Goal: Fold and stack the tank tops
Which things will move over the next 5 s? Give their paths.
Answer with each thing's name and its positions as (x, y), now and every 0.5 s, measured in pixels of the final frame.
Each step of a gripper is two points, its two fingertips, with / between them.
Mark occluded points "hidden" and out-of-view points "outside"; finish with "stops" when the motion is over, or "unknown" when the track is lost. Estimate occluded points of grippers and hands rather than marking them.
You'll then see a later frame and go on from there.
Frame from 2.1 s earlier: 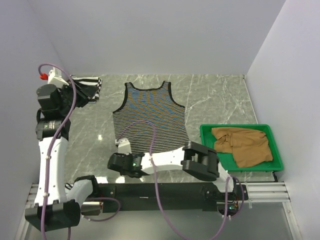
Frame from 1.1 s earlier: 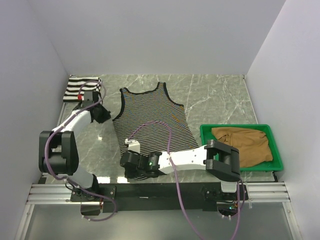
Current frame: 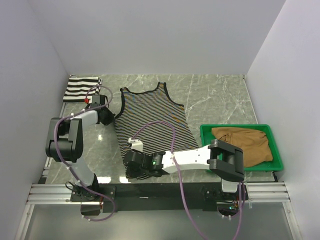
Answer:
robot's left gripper: (114, 120)/(114, 120) (106, 110)/(106, 110) (123, 104)/(123, 104) (137, 109)/(137, 109) (143, 109)/(143, 109) (143, 110)/(148, 107) (141, 105)/(144, 103) (143, 112)/(148, 109) (144, 113)/(149, 111) stops
robot's right gripper: (127, 173)/(127, 173) (107, 166)/(107, 166) (131, 166)/(131, 166) (142, 168)/(142, 168) (146, 169)/(146, 169) (149, 168)/(152, 169) (142, 161)/(146, 161) (145, 166)/(150, 165) (147, 167)/(149, 167) (148, 167)/(148, 167) (149, 168)/(149, 168)

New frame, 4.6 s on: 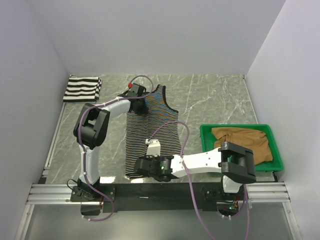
thin-striped tank top: (154, 133) (154, 133) (154, 133) (154, 132) (151, 131) (145, 131) (145, 131) (147, 132) (150, 132) stops
robot's left gripper: (146, 113)/(148, 112) (146, 113)/(150, 112) (147, 114)/(148, 114) (145, 110)/(145, 110) (116, 101)/(116, 101) (110, 105)/(110, 105) (112, 105)/(112, 105) (125, 104)/(125, 104) (138, 108)/(138, 108) (140, 110)/(144, 109) (134, 106)/(135, 106)
robot's right gripper: (148, 167)/(148, 167) (150, 168)/(150, 168) (149, 168)/(149, 168) (146, 166)/(146, 166) (115, 163)/(115, 163) (111, 168)/(111, 168) (107, 166)/(107, 166) (122, 167)/(122, 167) (136, 170)/(136, 170) (141, 171)/(141, 171) (143, 167)/(146, 167)

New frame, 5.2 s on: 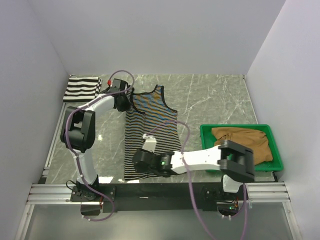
robot's left gripper: (129, 109)/(130, 109) (126, 105)/(126, 104) (123, 86)/(129, 82) (143, 100)/(148, 97) (163, 134)/(168, 133) (168, 146)/(173, 146) (172, 163)/(178, 164) (172, 175)/(179, 176) (173, 177)/(178, 178) (177, 177)/(177, 177) (173, 172)/(173, 172)
robot's right gripper: (135, 165)/(137, 165) (124, 163)/(127, 162) (124, 144)/(128, 143) (170, 114)/(174, 115) (176, 112)/(180, 114) (175, 111)/(177, 112) (182, 119)/(182, 119) (183, 121)/(183, 121) (184, 120)/(184, 120) (185, 120)/(185, 120) (186, 114)/(186, 114)

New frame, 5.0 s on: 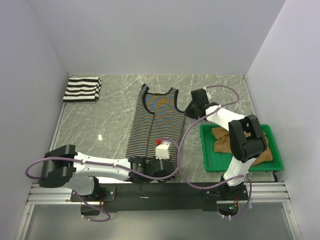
thin-striped tank top: (154, 133) (152, 133) (149, 133) (147, 133) (147, 132) (147, 132) (146, 132) (147, 131) (148, 127) (149, 124) (149, 122)
robot's left gripper: (172, 172)/(172, 172) (156, 171)/(156, 171) (148, 173)/(148, 173) (144, 173)/(144, 173) (142, 174)/(142, 174) (139, 170)/(145, 169) (138, 136)/(143, 134) (140, 118)/(142, 117) (142, 108)/(144, 107) (145, 100)/(147, 98) (136, 96)/(139, 93)
robot's right gripper: (185, 114)/(185, 114) (167, 111)/(167, 111) (156, 111)/(156, 111) (155, 112)/(155, 112) (153, 111)/(153, 111) (151, 108)/(154, 109) (157, 117)/(160, 118) (159, 114)/(162, 114) (160, 101)/(163, 102) (163, 91)/(169, 93) (168, 87)/(175, 88)

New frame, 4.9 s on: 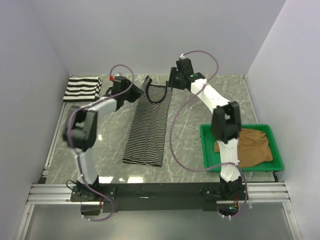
thin-striped tank top: (149, 122) (149, 122) (149, 122) (149, 122) (150, 122) (151, 122) (152, 122) (153, 122) (152, 122) (152, 122) (153, 128)
robot's left gripper: (141, 95)/(144, 92) (121, 136)/(126, 132) (117, 150)/(123, 145) (117, 154)/(123, 150) (119, 154)/(126, 148) (125, 158)/(133, 153) (130, 160)/(136, 157) (133, 161)/(137, 158) (134, 161)/(136, 159) (135, 161)/(135, 161) (137, 167)/(137, 167)
robot's right gripper: (167, 85)/(174, 87) (163, 146)/(169, 147) (162, 156)/(167, 158) (155, 157)/(155, 157) (150, 162)/(150, 162) (162, 159)/(163, 159) (165, 154)/(170, 155) (172, 158)/(177, 159) (171, 159)/(175, 161) (169, 161)/(170, 161) (174, 165)/(174, 165)

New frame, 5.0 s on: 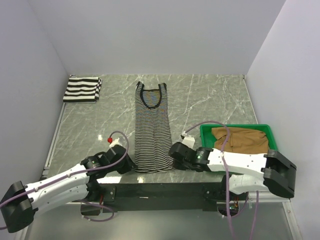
thin-striped tank top: (153, 128) (153, 120) (152, 113) (152, 109) (152, 109) (152, 109) (152, 109) (152, 109) (152, 109) (153, 116) (152, 127)
robot's left gripper: (137, 166)/(137, 166) (141, 145)/(141, 145) (136, 120)/(136, 120) (136, 110)/(141, 107) (132, 108)/(137, 103) (131, 137)/(139, 131) (134, 138)/(140, 131) (135, 136)/(138, 132) (136, 134)/(137, 133) (138, 136)/(138, 136) (134, 150)/(134, 150)
robot's right gripper: (173, 165)/(173, 165) (172, 146)/(172, 146) (168, 119)/(168, 119) (166, 108)/(169, 109) (169, 108)/(173, 109) (171, 129)/(175, 131) (170, 132)/(173, 134) (168, 131)/(172, 133) (167, 132)/(170, 134) (169, 135)/(169, 135) (168, 161)/(168, 161)

